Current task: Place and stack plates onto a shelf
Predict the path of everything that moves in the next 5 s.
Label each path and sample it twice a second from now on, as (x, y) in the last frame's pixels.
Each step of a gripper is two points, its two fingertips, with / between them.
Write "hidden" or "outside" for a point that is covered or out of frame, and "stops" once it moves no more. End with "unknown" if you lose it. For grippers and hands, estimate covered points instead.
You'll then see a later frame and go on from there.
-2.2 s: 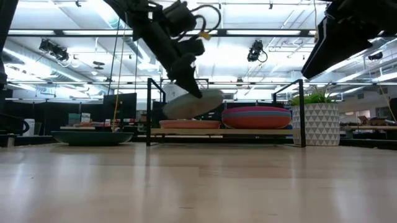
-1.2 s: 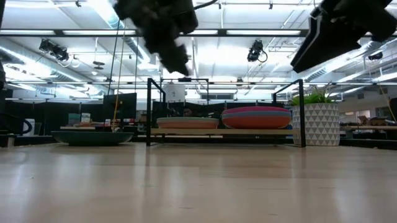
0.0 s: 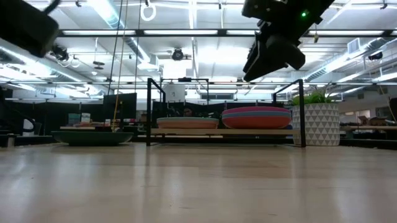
peach plate: hidden hidden (11, 124) (57, 114) (134, 97) (196, 86) (190, 105) (188, 113) (187, 117) stops
robot's left gripper: outside outside outside (27, 57)/(26, 56) (151, 80)/(150, 80) (183, 85)/(182, 85) (181, 103)/(181, 103) (184, 106)/(183, 107) (174, 76)/(172, 74) (118, 107)/(112, 107) (93, 109)/(90, 111)
robot's right gripper: (246, 80)/(245, 72) (232, 80)/(231, 74) (230, 82)/(229, 75) (233, 80)/(232, 76) (266, 84)/(262, 80) (284, 84)/(280, 83) (286, 81)/(282, 80) (283, 79)/(279, 78) (281, 79)/(277, 75) (268, 83)/(266, 77) (260, 83)/(258, 77)

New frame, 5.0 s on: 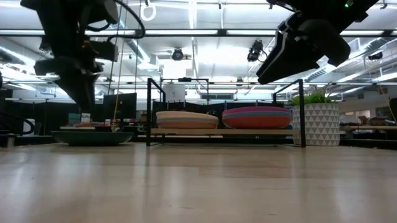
dark green plate: (92, 138) (92, 138) (92, 138) (92, 138) (86, 138) (94, 114) (142, 63) (171, 35) (181, 63) (195, 47) (213, 43)
robot's left gripper: (93, 109)/(90, 111) (98, 118)/(99, 120) (101, 125)/(101, 125) (94, 134)/(95, 135) (86, 140)/(87, 141) (107, 111)/(107, 111) (146, 51)/(146, 51) (151, 20)/(151, 19) (148, 48)/(147, 47) (153, 21)/(152, 21) (172, 13)/(169, 12)
robot's right gripper: (260, 83)/(258, 77) (258, 82)/(256, 76) (257, 81)/(255, 75) (257, 81)/(255, 75) (255, 79)/(253, 74) (255, 79)/(253, 74) (255, 80)/(253, 74) (251, 46)/(249, 35) (233, 7)/(226, 3) (239, 19)/(228, 17) (250, 33)/(244, 31)

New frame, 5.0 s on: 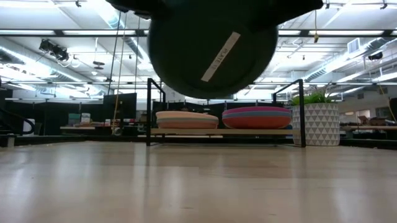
dark green plate: (213, 43) (244, 48) (259, 78) (258, 99) (257, 106) (257, 109) stops
beige plate: hidden hidden hidden hidden hidden hidden hidden hidden hidden (357, 69) (330, 61)
robot's left gripper: (172, 13)/(169, 12) outside outside outside outside (139, 9)/(127, 2) (155, 4)/outside outside outside (204, 32)/(185, 51) (225, 49)/(212, 71)
robot's right gripper: (250, 33)/(244, 31) (257, 42)/(255, 40) (257, 82)/(257, 78) (253, 99)/(252, 95) (245, 85)/(244, 78) (342, 83)/(324, 89) outside outside outside (334, 112)/(333, 113) (309, 112)/(308, 113)

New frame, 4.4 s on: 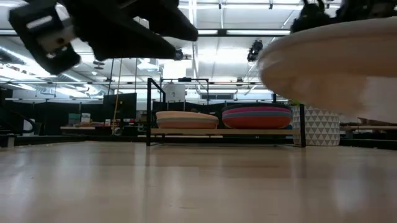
beige plate: (363, 71) (336, 62) (308, 54) (295, 38) (267, 49) (215, 72) (197, 96) (190, 108) (187, 111) (187, 113) (187, 115)
robot's left gripper: (194, 35)/(173, 51) (223, 50)/(209, 73) (227, 41)/(212, 66) (218, 46)/(212, 54) (217, 60)/(214, 66) (200, 77)/(199, 81) (196, 90)/(196, 93) (189, 104)/(189, 110) (196, 89)/(198, 95) (185, 98)/(187, 104) (198, 61)/(200, 64)
robot's right gripper: (345, 111)/(345, 112) (311, 112)/(311, 113) (287, 98)/(287, 99) (275, 90)/(275, 93) (271, 53)/(271, 61) (282, 32)/(282, 39) (276, 45)/(276, 51) (279, 42)/(279, 48) stops

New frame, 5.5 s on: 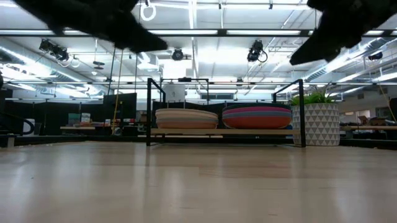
robot's left gripper: (170, 44)/(168, 42) (132, 50)/(130, 49) (119, 54)/(119, 53) (115, 56)/(115, 56) (113, 39)/(112, 39) (108, 44)/(108, 44) (107, 59)/(106, 59) stops
robot's right gripper: (293, 60)/(292, 63) (294, 82)/(292, 85) (303, 83)/(301, 86) (308, 80)/(306, 83) (326, 73)/(322, 75) (325, 62)/(325, 62) stops

